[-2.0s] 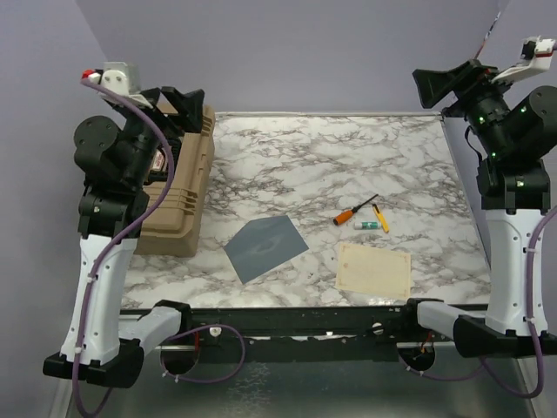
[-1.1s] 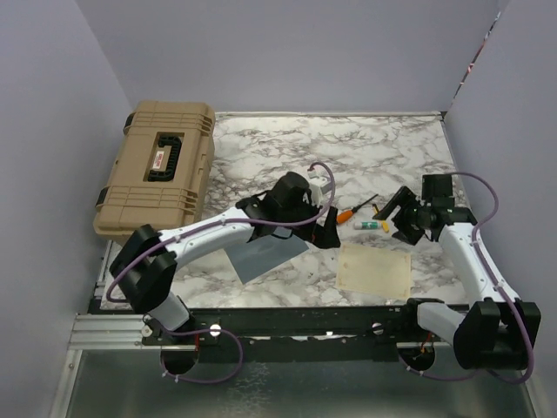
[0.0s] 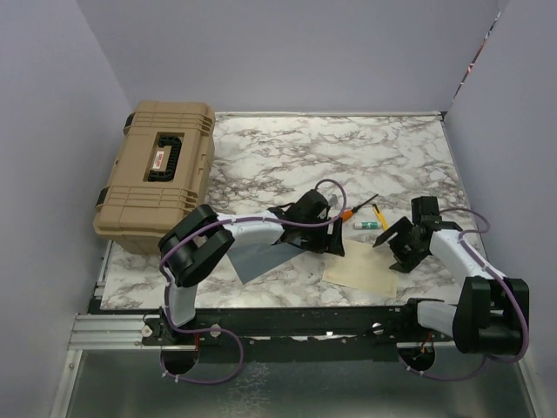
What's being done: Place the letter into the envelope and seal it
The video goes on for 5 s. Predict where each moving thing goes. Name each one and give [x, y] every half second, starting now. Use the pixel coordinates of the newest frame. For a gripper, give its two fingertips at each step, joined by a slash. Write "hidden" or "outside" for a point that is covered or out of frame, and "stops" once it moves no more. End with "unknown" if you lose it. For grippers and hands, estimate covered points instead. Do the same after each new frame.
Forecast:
cream paper letter: [362, 267] [352, 264] [346, 262] [346, 263] [347, 263] [348, 262] [352, 261] [351, 264] [351, 267] [352, 271] [355, 273]
robot's left gripper: [323, 252]/[343, 255] [313, 250]/[333, 248] [296, 261]/[320, 257] [308, 273]/[331, 265] [315, 268]/[334, 259] [325, 257]/[339, 245] [335, 249]/[344, 235] [341, 248]/[350, 235] [330, 244]/[350, 242] [326, 243]/[349, 247] [342, 242]/[364, 250]
robot's right gripper: [375, 248]/[389, 268] [362, 243]/[373, 265] [362, 241]/[372, 263] [359, 242]/[369, 264] [354, 247]/[363, 269] [352, 249]/[361, 271] [351, 250]/[360, 273] [352, 254]/[360, 272] [351, 248]/[361, 271] [351, 245]/[364, 271] [354, 246]/[368, 271]

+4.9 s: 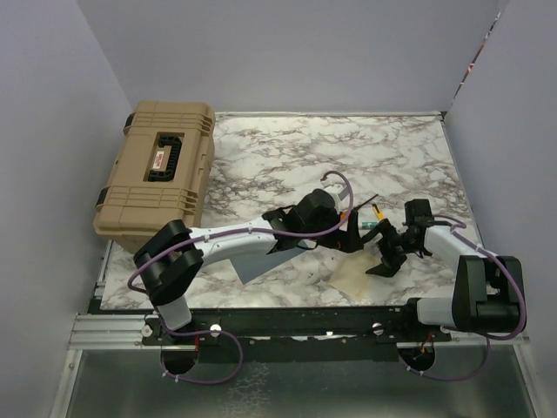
cream paper letter: [355, 273] [355, 273] [340, 252] [326, 206] [318, 216] [315, 203] [323, 172] [331, 165] [342, 161] stops
robot's left gripper: [338, 239]/[362, 246] [346, 250]/[346, 250] [336, 229]/[336, 229] [328, 195]/[328, 195] [324, 194]/[324, 194] [322, 184]/[322, 184] [312, 149]/[331, 183] [290, 118]/[320, 142] [316, 153]/[339, 157] [331, 156]/[342, 151] [337, 151]/[339, 151]
robot's right gripper: [354, 246]/[368, 271] [355, 246]/[369, 271] [360, 217]/[375, 234] [355, 200]/[366, 195] [339, 220]/[339, 208] [338, 205]/[338, 205] [342, 167]/[342, 167] [346, 150]/[346, 150] [349, 143]/[349, 143] stops

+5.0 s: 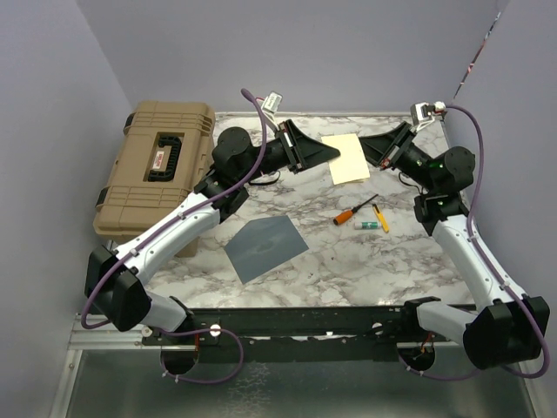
cream paper letter: [346, 159] [339, 161] [332, 157] [336, 156] [337, 178] [335, 194] [332, 200] [318, 198] [297, 188] [301, 197] [315, 209]
grey-blue envelope: [265, 247] [265, 247] [265, 247] [265, 247] [265, 247] [265, 247] [265, 242] [265, 226] [266, 222] [268, 222] [286, 221]
robot's left gripper: [337, 151]/[339, 150] [333, 153]/[333, 153] [328, 151]/[328, 151] [331, 149]/[331, 149] [292, 180]/[317, 175] [251, 277]/[276, 277] [243, 279]/[268, 279] [233, 246]/[258, 244] [232, 241]/[241, 240] [230, 248]/[239, 247] [239, 227]/[249, 227]
robot's right gripper: [348, 139]/[348, 139] [350, 138]/[353, 145] [345, 147]/[348, 158] [341, 151]/[341, 151] [343, 162]/[343, 162] [336, 190]/[336, 190] [335, 194]/[335, 194] [319, 197]/[319, 197] [300, 176]/[300, 176] [303, 191]/[303, 191] [316, 205]/[316, 205]

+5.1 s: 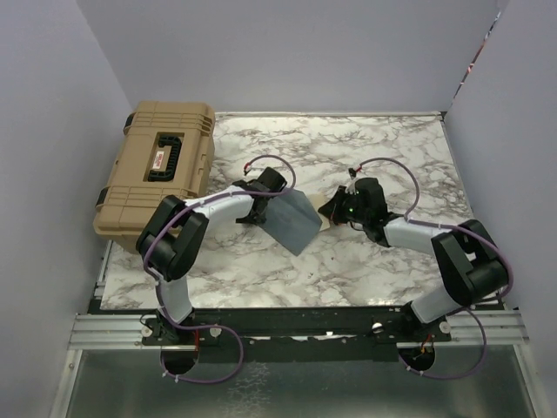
cream paper letter: [319, 212] [327, 219] [315, 217] [306, 218] [301, 222] [299, 224] [300, 227] [302, 226] [299, 228] stops
grey-blue envelope: [290, 220] [292, 226] [292, 226] [291, 227] [290, 228] [291, 229] [292, 230] stops
robot's left gripper: [243, 221]/[253, 221] [255, 202]/[265, 203] [254, 203]/[274, 203] [259, 224]/[275, 223] [264, 221]/[278, 220] [266, 220]/[281, 219] [266, 220]/[281, 219] [269, 223]/[284, 220] stops
robot's right gripper: [320, 209]/[320, 209] [330, 216]/[331, 216] [319, 212]/[319, 212] [307, 217]/[307, 217] [303, 220]/[303, 220] [295, 221]/[295, 221] [294, 217]/[307, 220] [301, 226]/[309, 227] [295, 229]/[301, 230] [289, 225]/[299, 227] [289, 226]/[299, 228]

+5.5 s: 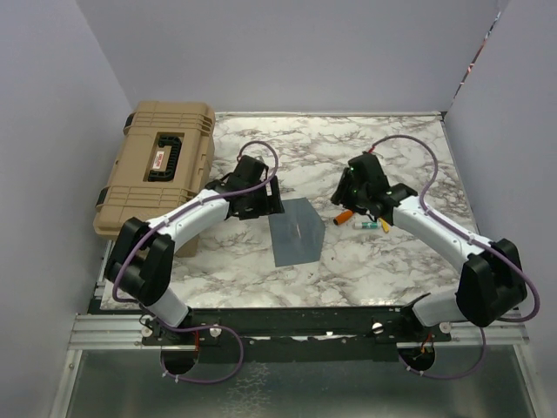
green and white glue stick: [367, 226] [367, 226] [367, 226] [365, 219] [318, 195] [314, 194] hidden hidden [309, 198] [305, 200] [303, 203]
translucent glue stick cap: [358, 226] [358, 226] [359, 230] [359, 226] [315, 187] [307, 192] hidden hidden hidden [298, 198] [297, 199]
robot's left gripper: [261, 216]/[284, 211] [258, 194]/[286, 191] [259, 193]/[286, 190] [264, 187]/[291, 185] [298, 178]/[317, 172] [305, 191]/[314, 187] [310, 193]/[311, 193] [309, 191]/[310, 191] [307, 192]/[308, 191] [303, 195]/[311, 191] [301, 198]/[310, 194]
robot's right gripper: [333, 197]/[348, 203] [366, 216]/[376, 226] [368, 223]/[375, 230] [366, 217]/[367, 218] [317, 195]/[318, 194] [311, 192]/[311, 191] [308, 197]/[308, 196] [302, 204]/[308, 191] [304, 205]/[308, 197] [304, 203]/[305, 202] [302, 205]/[302, 204]

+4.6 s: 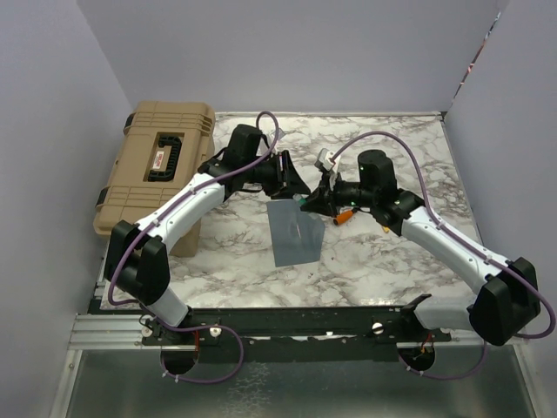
green and white glue stick: [304, 201] [303, 203] [303, 200] [302, 199] [303, 179] [304, 154] [306, 143] [304, 140] [275, 133] [286, 161] [295, 172]
translucent glue stick cap: [298, 198] [297, 199] hidden hidden hidden [314, 158] [317, 146] [316, 145] hidden hidden [373, 235]
robot's left gripper: [303, 195]/[311, 192] [301, 198]/[310, 193] [301, 199]/[307, 195] [304, 199]/[307, 197] [300, 171]/[302, 170] [300, 140]/[301, 138] [300, 138]/[301, 135] [295, 135]/[295, 132] [265, 129]/[266, 126] [281, 156]/[283, 154] [289, 166]/[291, 165]
robot's right gripper: [303, 204]/[303, 203] [303, 205]/[303, 204] [304, 201]/[304, 200] [301, 203]/[303, 199] [309, 178]/[325, 169] [312, 151]/[316, 160] [319, 142]/[318, 148] [318, 145]/[318, 145] [355, 149]/[357, 150] [373, 226]/[375, 227] [368, 229]/[384, 234]

